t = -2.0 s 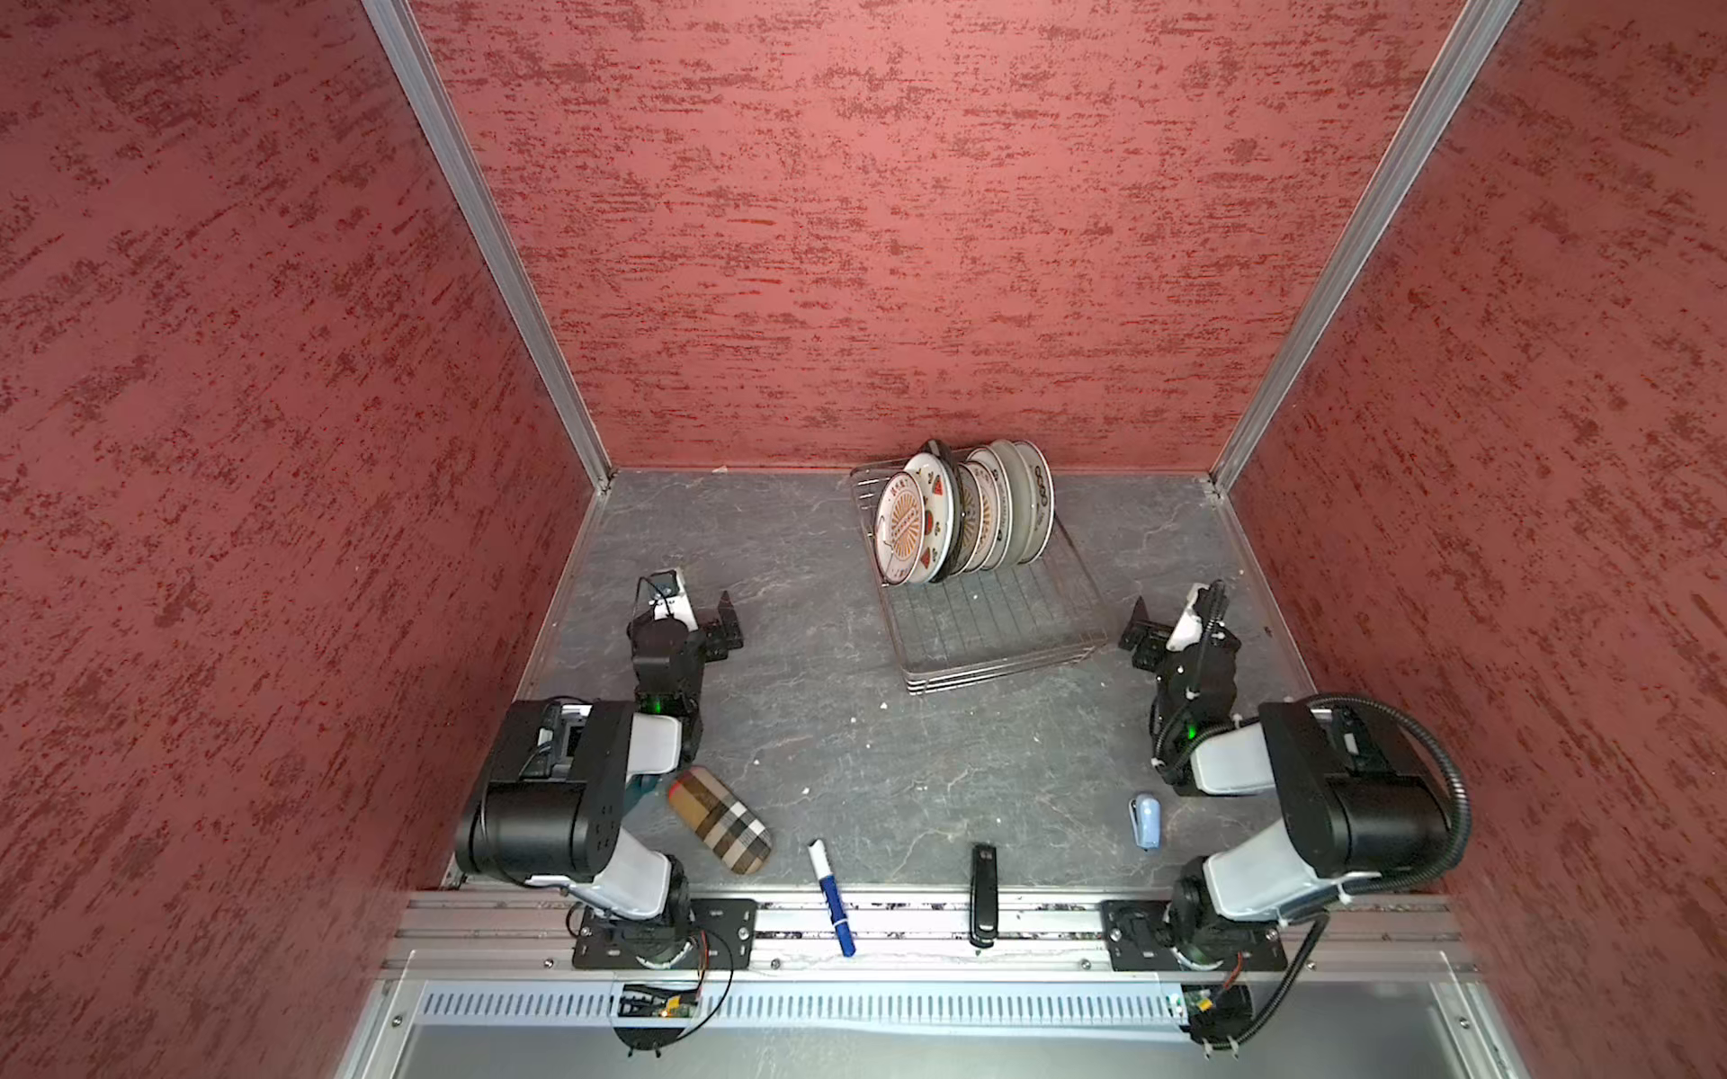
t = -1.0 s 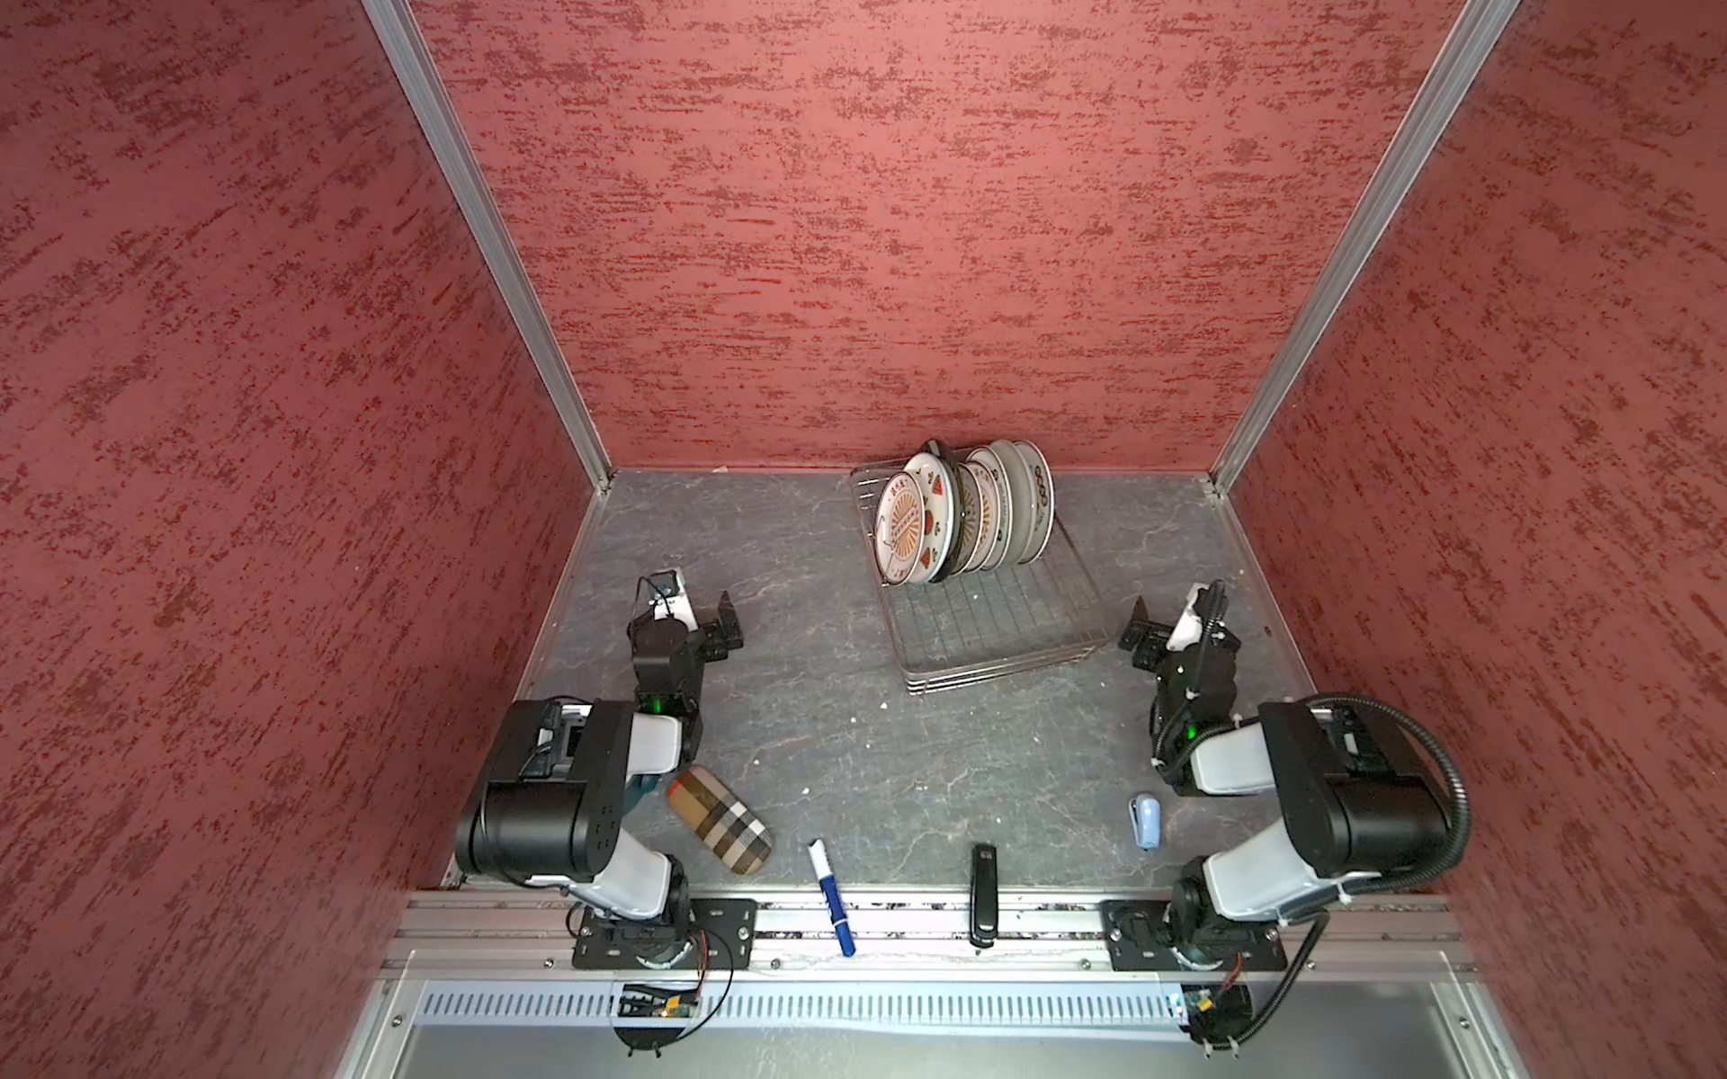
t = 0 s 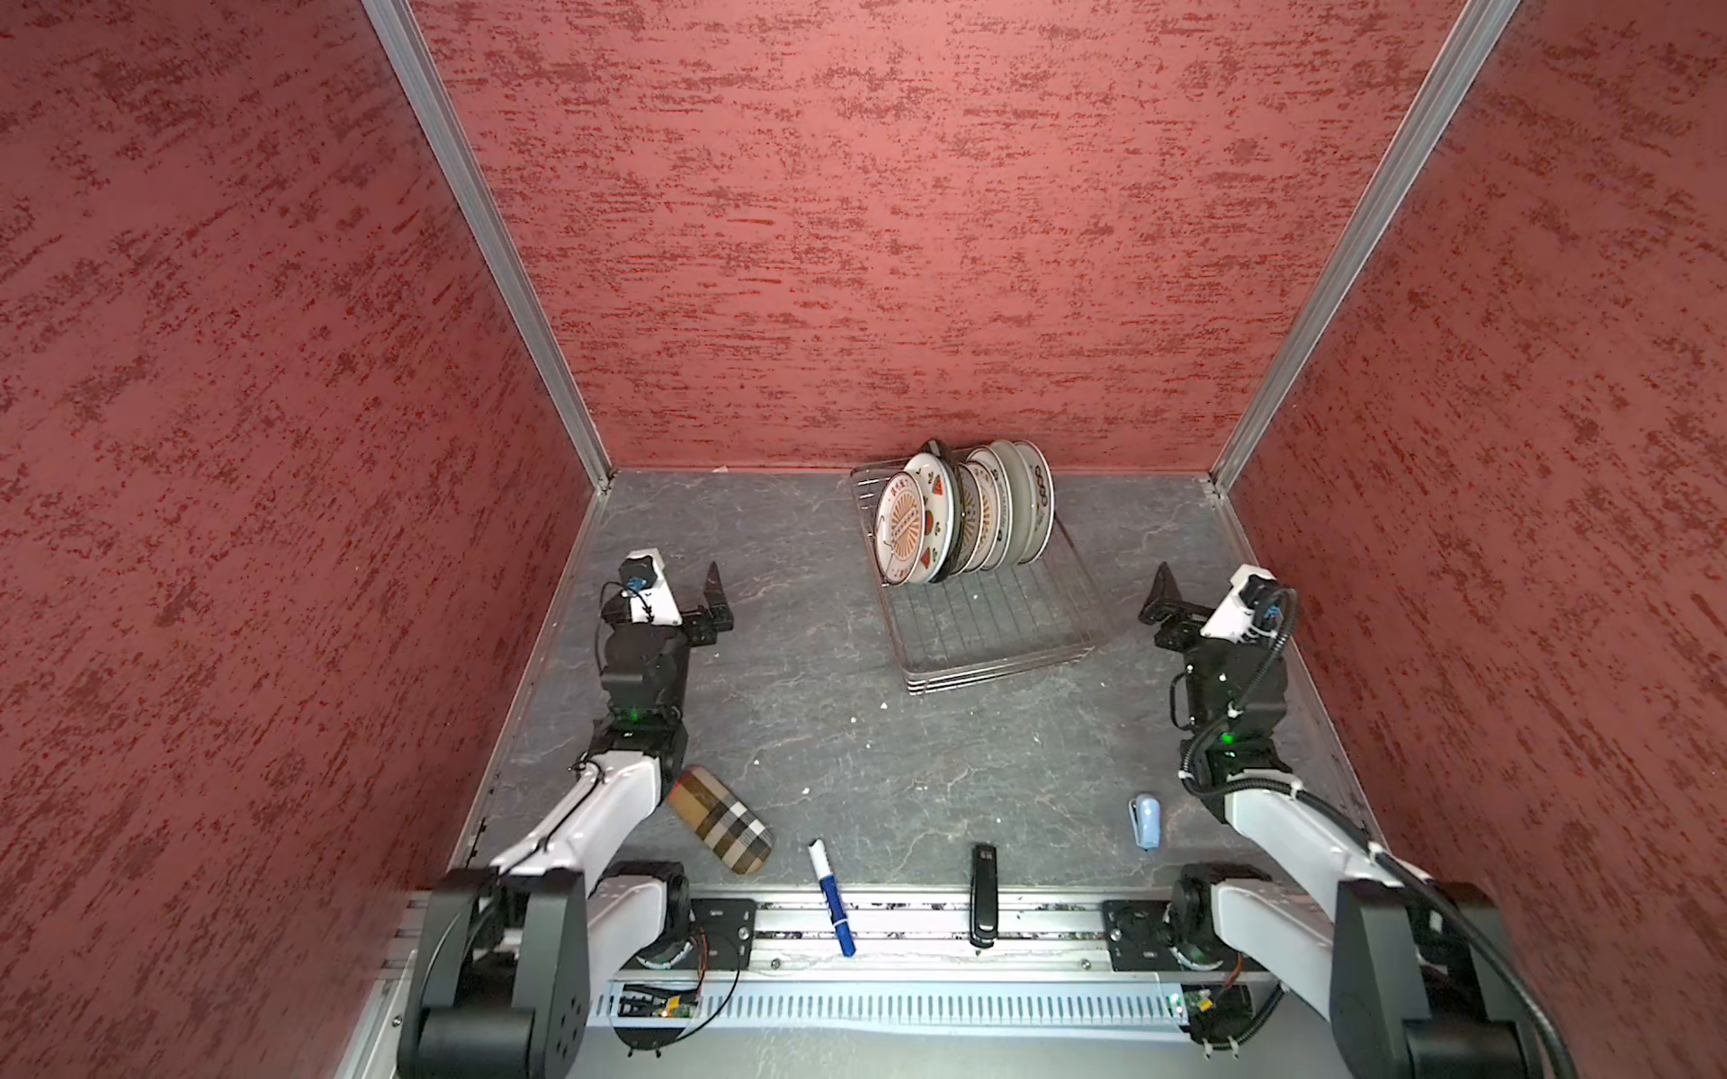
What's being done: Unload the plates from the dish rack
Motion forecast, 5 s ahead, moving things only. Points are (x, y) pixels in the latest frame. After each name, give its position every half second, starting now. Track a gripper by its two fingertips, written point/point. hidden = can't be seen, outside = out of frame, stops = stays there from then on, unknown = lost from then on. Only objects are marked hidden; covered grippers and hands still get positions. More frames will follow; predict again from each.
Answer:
robot's left gripper: (642, 577)/(713, 567) (683, 566)/(728, 550) (757, 582)/(797, 574) (802, 588)/(845, 580) (833, 580)/(876, 577) stops
robot's right gripper: (1162, 565)/(1230, 583) (1159, 546)/(1206, 565) (1054, 496)/(1101, 505) (967, 481)/(997, 481) (967, 485)/(978, 484) (964, 483)/(982, 482) (955, 483)/(971, 482) (957, 491)/(968, 490) stops

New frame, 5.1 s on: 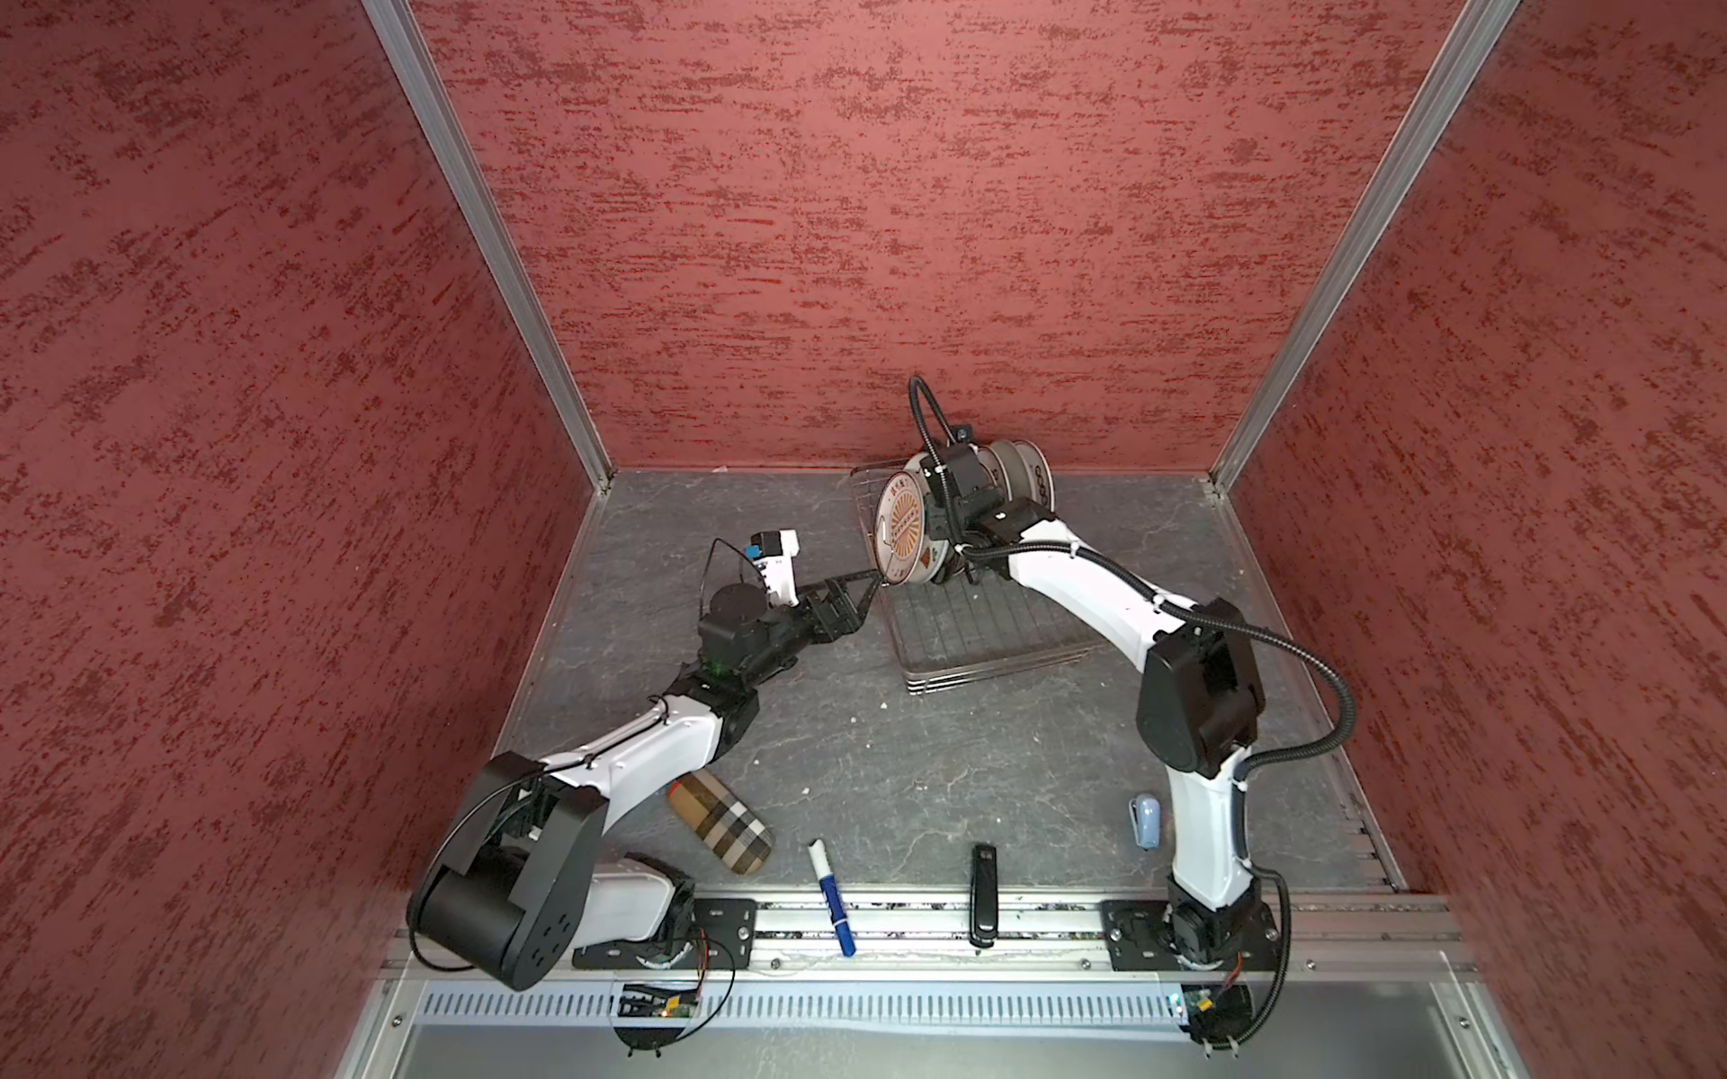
cream plate with dark striped rim: (947, 510) (966, 507) (1003, 515) (1030, 539) (1010, 557) (991, 558) (986, 561) (982, 562) (974, 575) (950, 577) (878, 568)
robot's left gripper: (839, 583)/(878, 575) (833, 575)/(875, 567) (829, 570)/(874, 568) (847, 589)/(895, 596) (886, 596)/(926, 591) (912, 596)/(936, 583) (934, 593)/(942, 587) (933, 584)/(936, 581) (925, 595)/(927, 593) (902, 597)/(905, 594) (837, 597)/(839, 594)
robot's right gripper: (963, 496)/(971, 495) (998, 475)/(1005, 475) (1041, 486)/(1048, 486) (1088, 519)/(1094, 520) (1063, 539)/(1066, 541) (1046, 546)/(1048, 548) (1038, 546)/(1040, 548) (1037, 546)/(1038, 548) (1020, 534)/(1038, 552) (1034, 529)/(1059, 543) (1023, 541)/(1058, 542)

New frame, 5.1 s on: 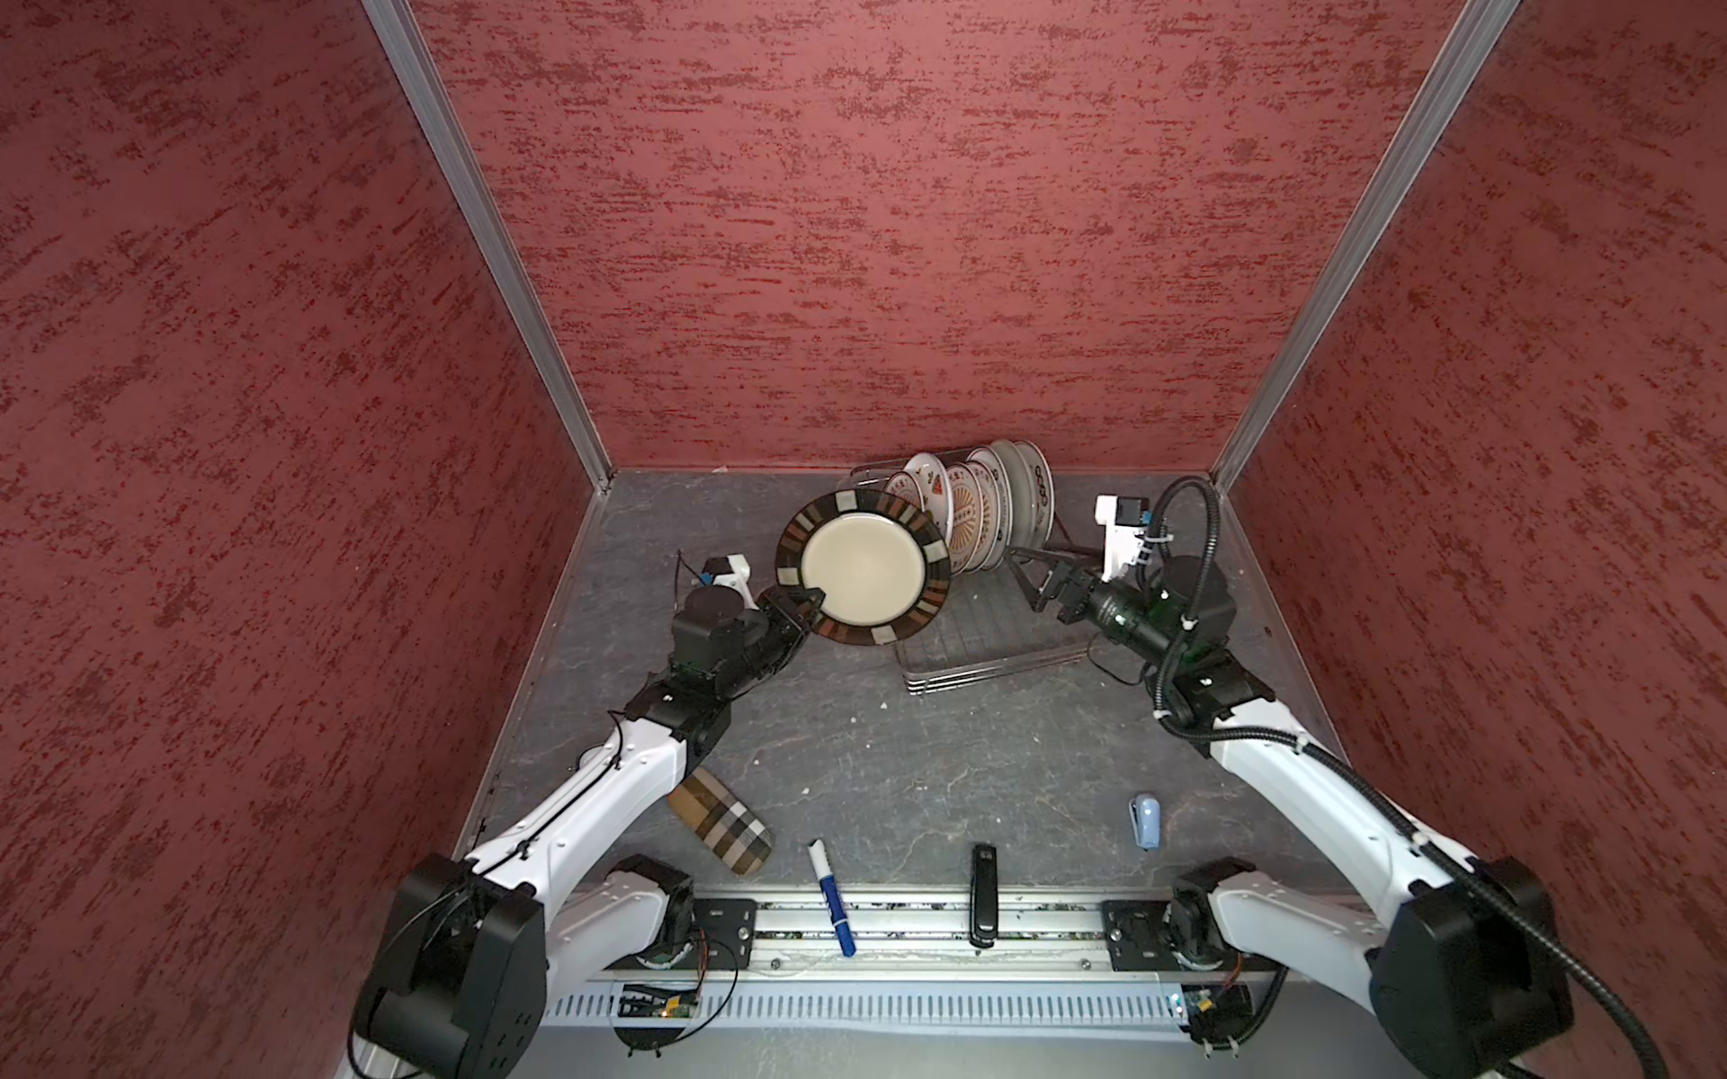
cream plate with dark striped rim: (863, 566) (774, 575) (728, 596) (706, 600) (702, 592) (702, 583) stops
robot's left gripper: (820, 596)/(822, 593) (743, 613)/(745, 608) (694, 636)/(695, 631) (680, 653)/(681, 648) (683, 618)/(683, 613) (682, 609)/(683, 599) (681, 614)/(684, 593) (678, 619)/(685, 568) (666, 649)/(674, 592) (671, 650)/(691, 598) (777, 650)/(813, 633)
robot's right gripper: (1005, 551)/(1041, 546) (887, 576)/(933, 550) (815, 602)/(861, 572) (775, 625)/(817, 592) (770, 633)/(811, 599) (768, 635)/(809, 600) (774, 615)/(816, 586) (771, 608)/(815, 580) (792, 598)/(836, 564) (863, 587)/(918, 559) (936, 556)/(995, 543)

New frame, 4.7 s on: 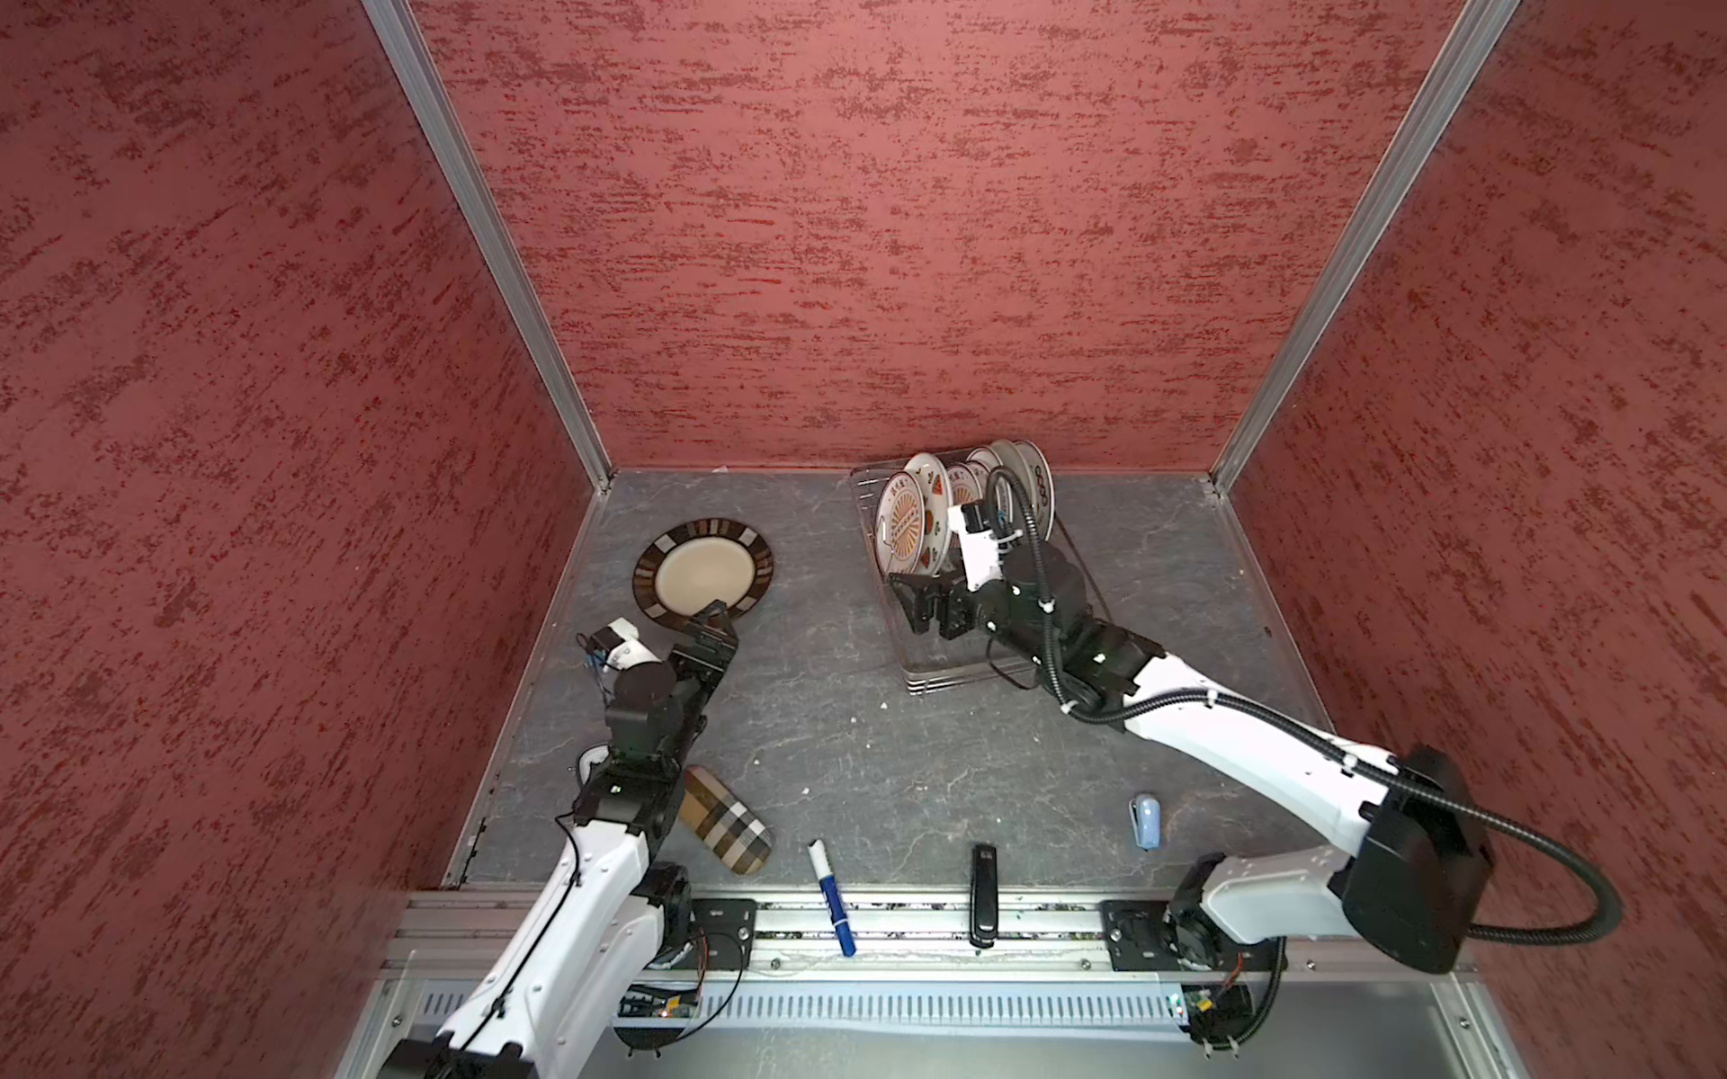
white watermelon-pattern plate: (925, 515) (925, 515) (925, 515) (925, 515) (925, 515) (925, 515) (925, 515) (924, 514) (933, 511) (955, 516) (986, 536)
robot's left gripper: (696, 649)/(723, 604) (803, 643)/(841, 634) (854, 612)/(895, 608) (862, 600)/(903, 594) (874, 593)/(913, 583) (872, 594)/(907, 583) (861, 603)/(896, 590) (851, 608)/(884, 594) (844, 605)/(877, 592) (836, 616)/(868, 607) (826, 621)/(857, 629)
robot's right gripper: (892, 577)/(950, 555) (947, 545)/(1005, 538) (939, 512)/(979, 510) (936, 499)/(965, 497) (940, 501)/(957, 500) (943, 497)/(955, 496) (936, 494)/(944, 493) (933, 493)/(941, 491) (948, 479)/(957, 477) (974, 472)/(983, 471) (1035, 498)/(1045, 498)

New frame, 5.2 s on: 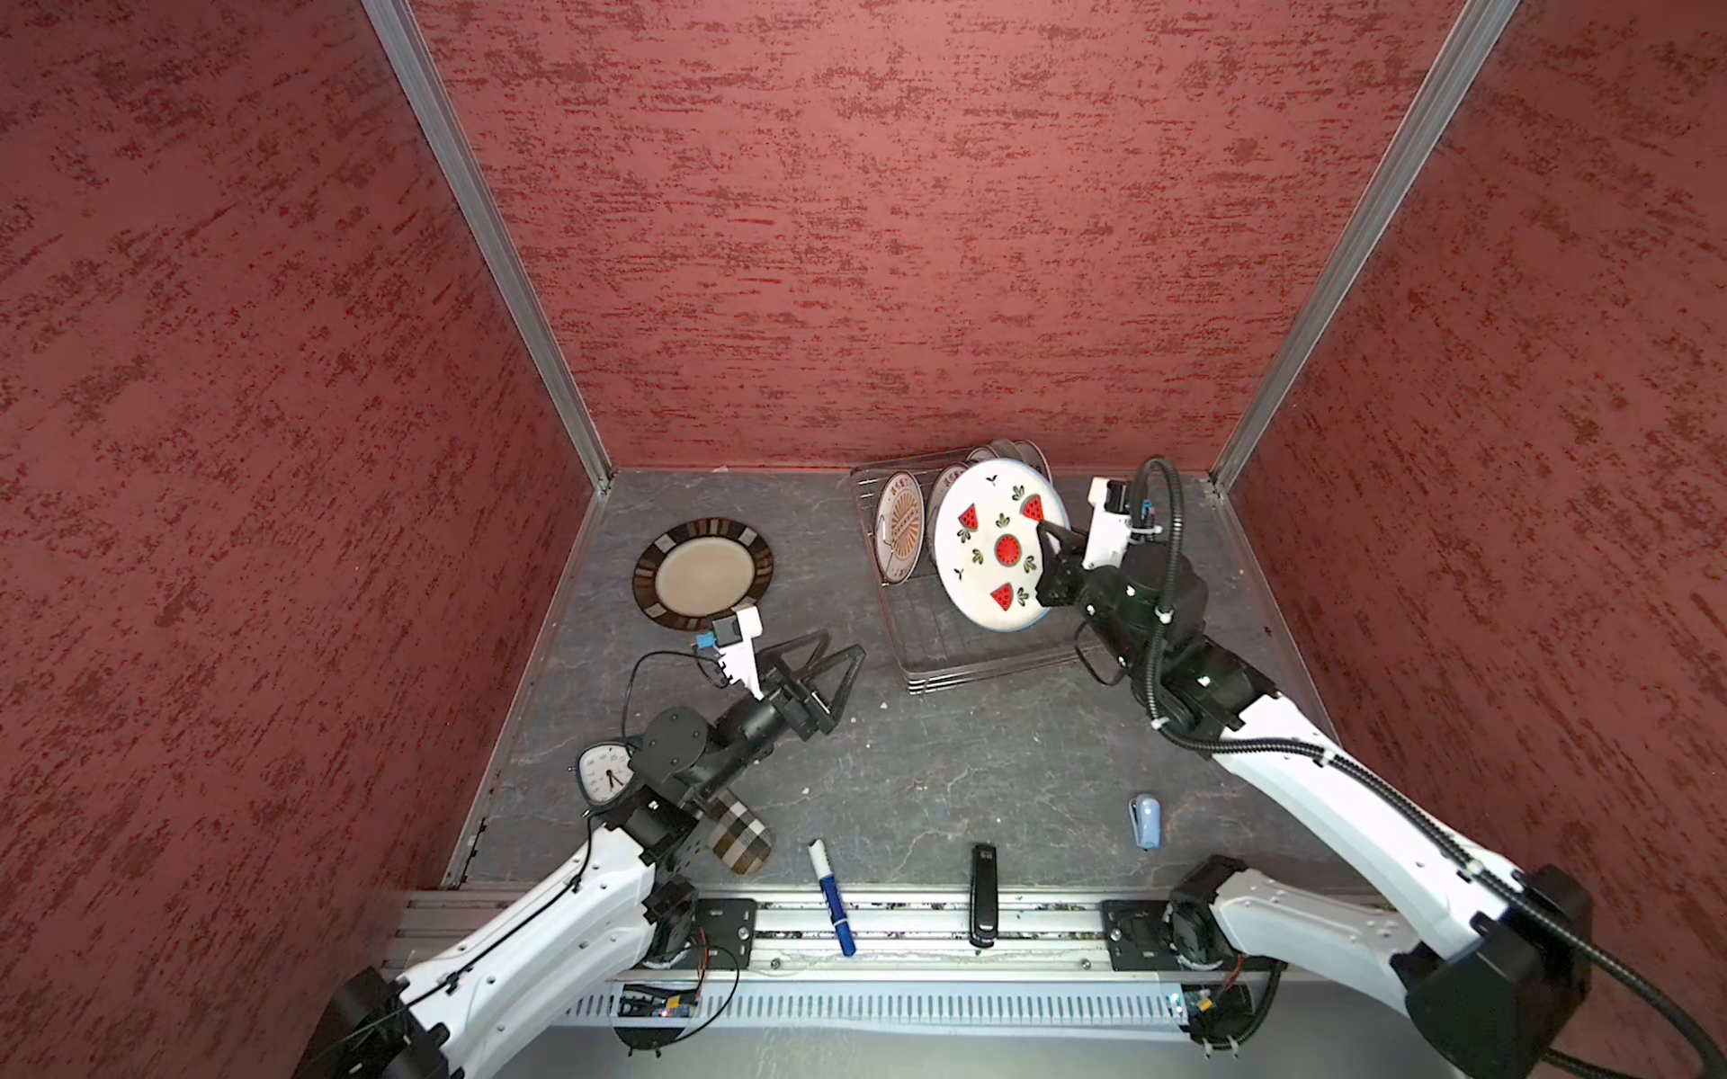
white watermelon-pattern plate: (1001, 545) (972, 600) (937, 621) (914, 636) (906, 640) (899, 647) (842, 620) (766, 607) (735, 601) (712, 592) (704, 580)
robot's left gripper: (831, 635)/(862, 651) (838, 653)/(873, 671) (843, 657)/(879, 662) (859, 655)/(869, 654) (861, 649)/(864, 648) (853, 653)/(857, 651) (800, 633)/(802, 630) (731, 629)/(733, 624) (699, 619)/(701, 613) (678, 614)/(681, 608) (677, 602)/(679, 595)
robot's right gripper: (1039, 525)/(1048, 525) (1018, 581)/(1023, 581) (983, 601)/(986, 601) (954, 614)/(956, 615) (950, 612)/(952, 612) (925, 620)/(942, 620) (938, 611)/(961, 603) (860, 647)/(900, 621) (794, 655)/(840, 622) (754, 644)/(802, 615) (741, 641)/(791, 615)

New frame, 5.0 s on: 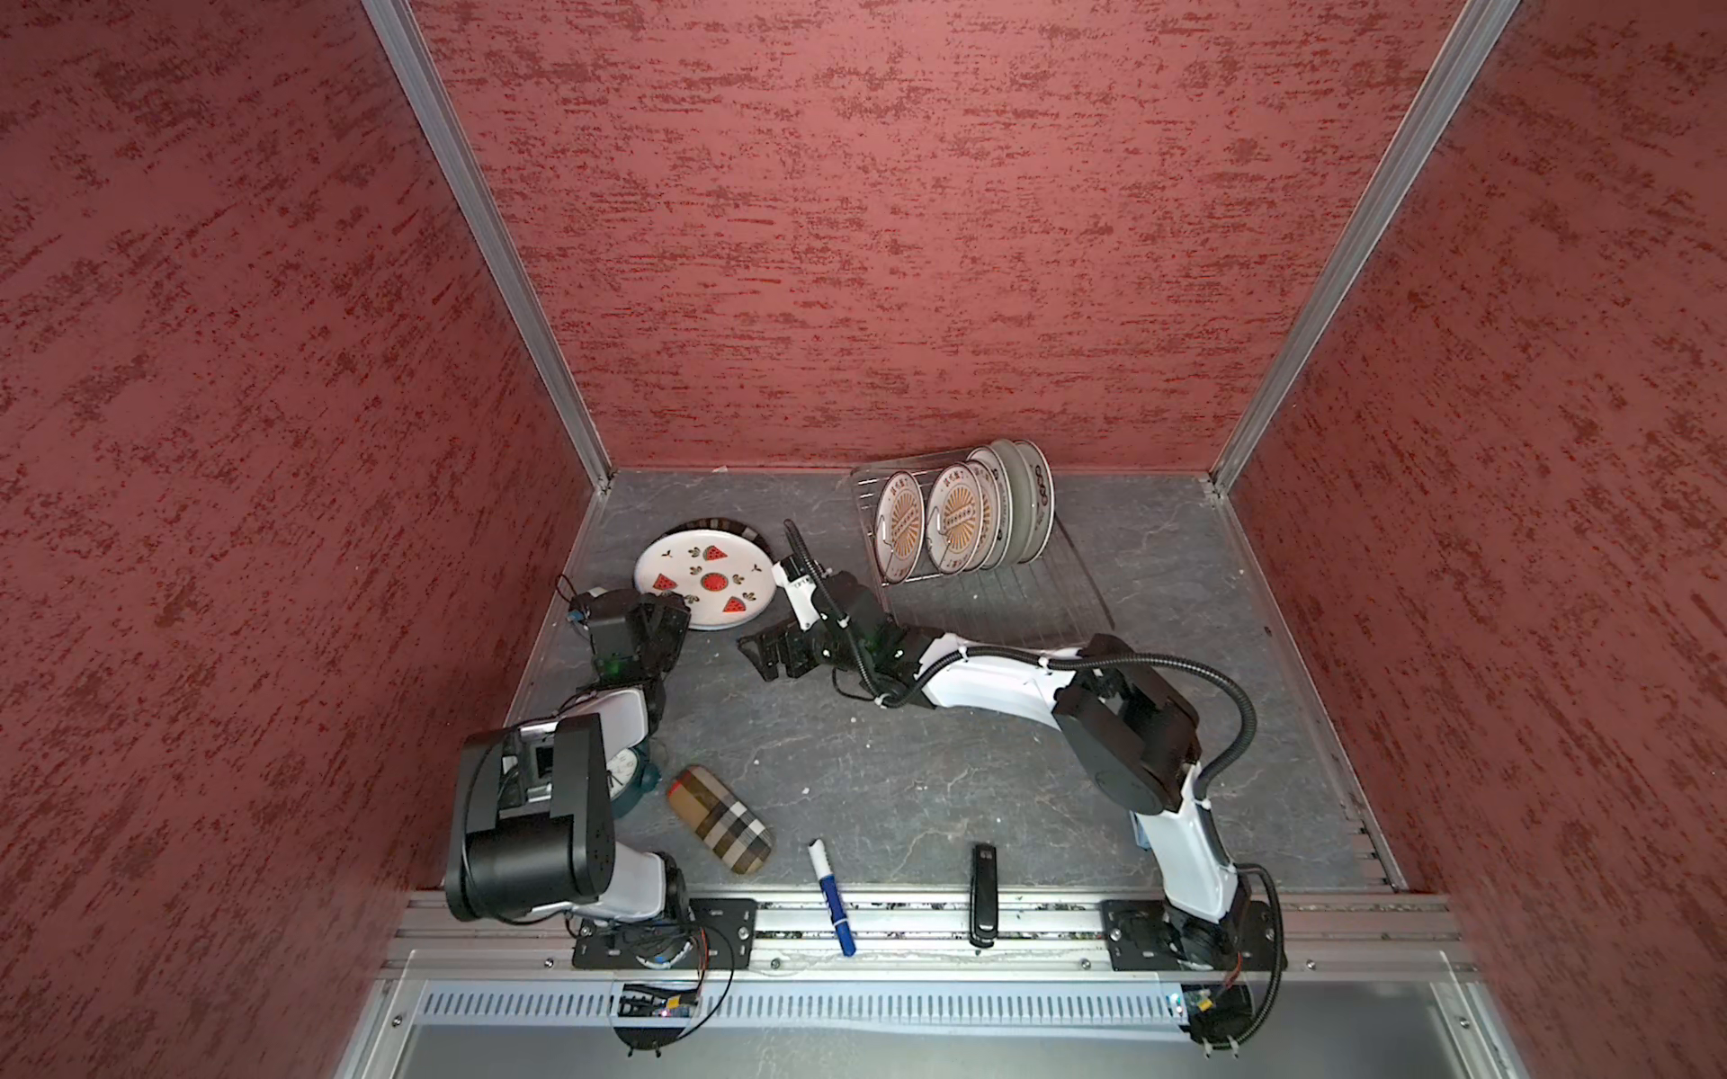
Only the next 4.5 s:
robot's left gripper: (677, 602)/(679, 595) (680, 607)/(682, 600) (675, 608)/(676, 601) (672, 603)/(675, 591) (667, 616)/(674, 585) (656, 627)/(669, 586) (652, 617)/(668, 577) (657, 607)/(681, 563) (737, 631)/(782, 594) (884, 639)/(944, 646)
robot's right gripper: (741, 641)/(791, 615) (747, 643)/(798, 619) (748, 642)/(799, 620) (748, 642)/(799, 620) (749, 643)/(800, 622) (754, 650)/(805, 628) (754, 650)/(805, 629) (767, 657)/(817, 627) (841, 647)/(896, 616) (981, 597)/(1048, 589)

